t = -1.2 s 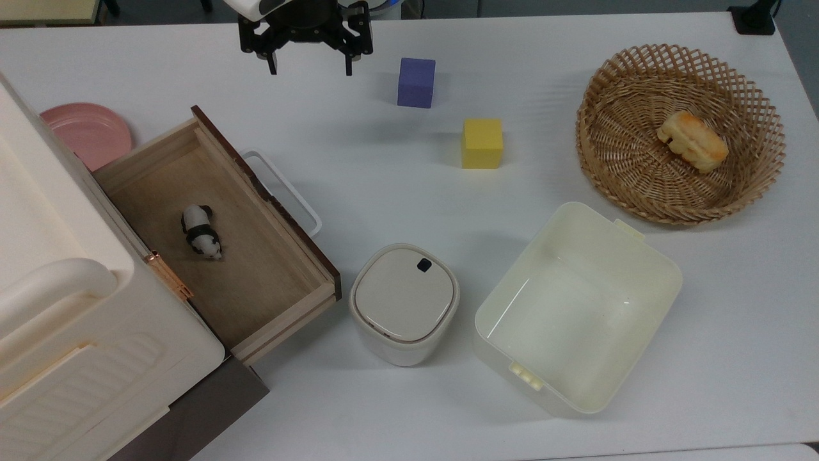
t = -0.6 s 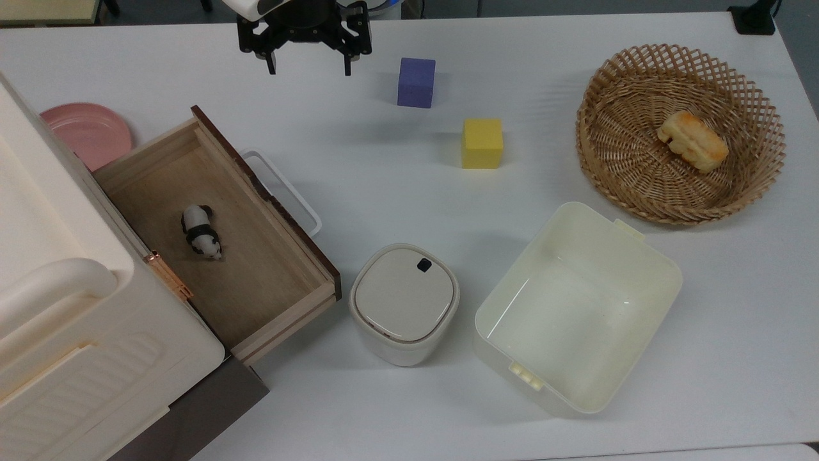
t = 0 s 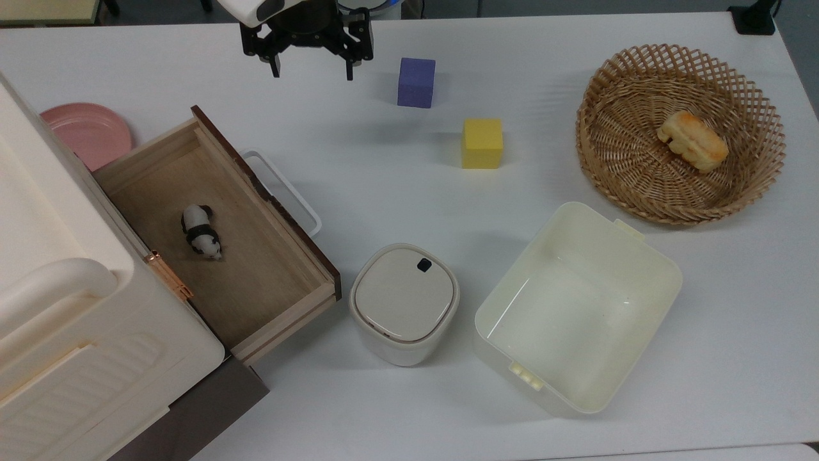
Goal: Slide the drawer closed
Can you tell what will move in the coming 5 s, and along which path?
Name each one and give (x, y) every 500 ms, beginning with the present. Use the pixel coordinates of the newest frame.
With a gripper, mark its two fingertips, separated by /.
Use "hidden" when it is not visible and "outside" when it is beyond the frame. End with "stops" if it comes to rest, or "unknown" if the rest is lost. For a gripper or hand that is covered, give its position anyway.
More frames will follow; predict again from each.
wooden drawer with white handle: (211, 232) (211, 232) (211, 232) (211, 232) (207, 234) (161, 262) (114, 289) (97, 298) stops
gripper: (281, 73)/(348, 76) (310, 83)/(355, 93) (331, 120)/(346, 132) (334, 156)/(348, 169) (313, 203)/(327, 217) (254, 230)/(267, 245) (207, 254)/(218, 268) (169, 254)/(180, 269) (291, 196)/(313, 208) (318, 109)/(363, 112) (254, 92)/(322, 96)

